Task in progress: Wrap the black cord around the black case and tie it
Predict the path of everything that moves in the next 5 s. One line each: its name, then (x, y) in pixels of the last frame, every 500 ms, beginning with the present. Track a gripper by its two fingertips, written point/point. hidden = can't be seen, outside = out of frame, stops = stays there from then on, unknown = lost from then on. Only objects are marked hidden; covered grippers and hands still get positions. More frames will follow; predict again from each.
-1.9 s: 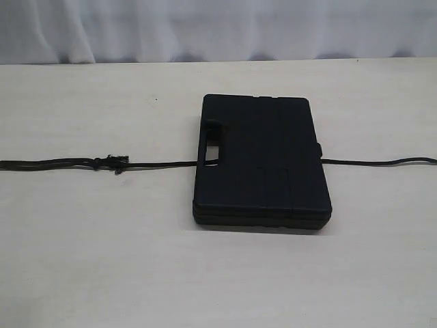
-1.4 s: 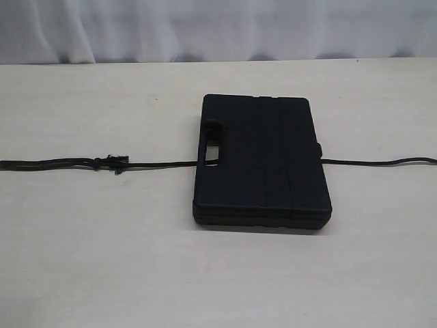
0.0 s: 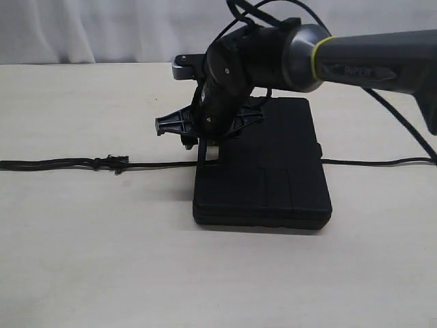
black plastic case: (262, 161) (262, 161) (262, 161) (263, 161) (265, 159) (266, 150) (256, 135) (228, 123) (233, 128) (235, 128) (237, 128)
black knotted cord: (210, 163) (210, 163) (210, 163) (210, 163) (210, 162) (208, 159) (205, 155) stops
robot's right gripper: (188, 143)/(217, 140) (189, 152)/(216, 148) (186, 154)/(213, 150) (194, 156)/(210, 153) (196, 157)/(209, 155) (202, 144)/(212, 143) (215, 92)/(226, 94) (208, 69)/(216, 76) (228, 73)/(236, 80) (233, 71)/(250, 81) (235, 73)/(253, 83)

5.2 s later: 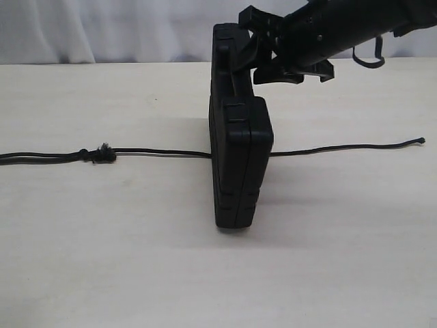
black plastic case: (238, 128) (238, 128) (243, 128) (247, 128) (253, 128) (263, 127) (263, 127) (266, 127) (279, 125) (291, 125) (299, 129)
robot's right gripper: (235, 74)/(257, 85) (237, 74)/(259, 85) (241, 68)/(263, 79) (251, 70)/(273, 79) (252, 73)/(275, 81) (261, 90)/(284, 95) (262, 82)/(285, 87) (268, 78)/(282, 81) (290, 73)/(306, 74) (288, 75)/(305, 76) (297, 79)/(313, 80)

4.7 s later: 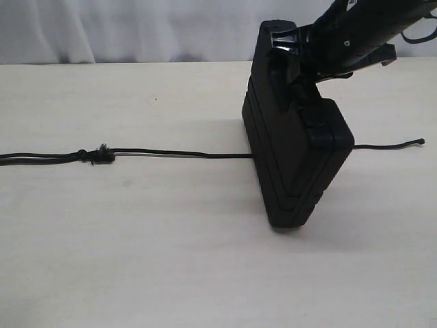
black plastic case: (295, 126) (301, 131) (301, 131) (303, 133) (304, 135) stops
robot's right gripper: (290, 76)/(307, 77) (297, 79)/(313, 80) (297, 80)/(314, 81) (300, 84)/(317, 84) (304, 89)/(321, 89) (300, 88)/(317, 88) stops

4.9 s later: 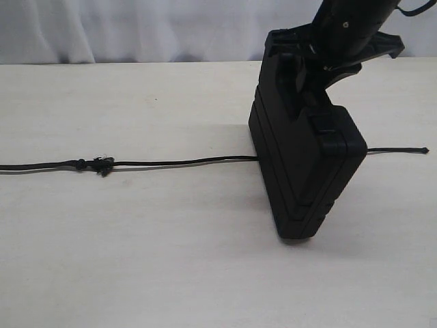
black knotted cord: (206, 160) (206, 160) (206, 160) (212, 166) (220, 173) (231, 186) (219, 184) (213, 182) (211, 177) (219, 167) (221, 169)
robot's left gripper: outside (42, 113)/(46, 114) (53, 137)/(75, 152) (77, 163)/(81, 173) (122, 162)/(126, 160) (162, 177)/(188, 167) (93, 163)/(127, 165) (86, 164)/(111, 179) (118, 173)/(126, 177) (123, 176)/(131, 174) (94, 163)/(119, 161)

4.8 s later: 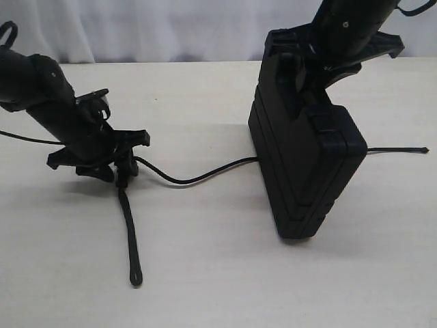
black knotted cord: (221, 169) (221, 169) (221, 169) (221, 168) (227, 165) (238, 153) (250, 140) (264, 128) (268, 127) (272, 130) (283, 131)
robot's left gripper: (111, 178)/(136, 171) (97, 155)/(106, 174) (129, 160)/(110, 183) (129, 176)/(116, 190) (125, 185)/(116, 198) (117, 192)/(114, 198) (153, 112)/(155, 118) (172, 80)/(176, 86) (177, 77)/(180, 84) (181, 78)/(183, 86) (202, 93)/(204, 101)

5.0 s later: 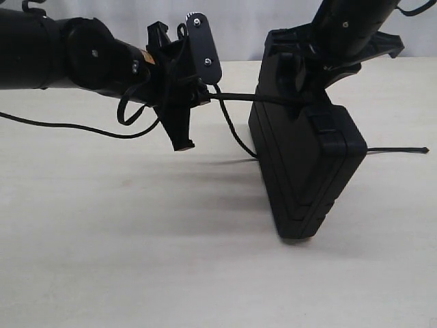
black knotted cord: (283, 131) (301, 134) (310, 134) (312, 136) (313, 137) (314, 136) (313, 135) (313, 134) (310, 133) (311, 135) (315, 138)
robot's left gripper: (202, 93)/(204, 101) (225, 95)/(226, 103) (253, 95)/(254, 103) (276, 103)/(277, 112) (273, 91)/(280, 126) (271, 98)/(274, 141) (247, 72)/(250, 116) (240, 95)/(238, 126) (273, 106)/(272, 108) (278, 109)/(278, 110) (288, 99)/(288, 101)

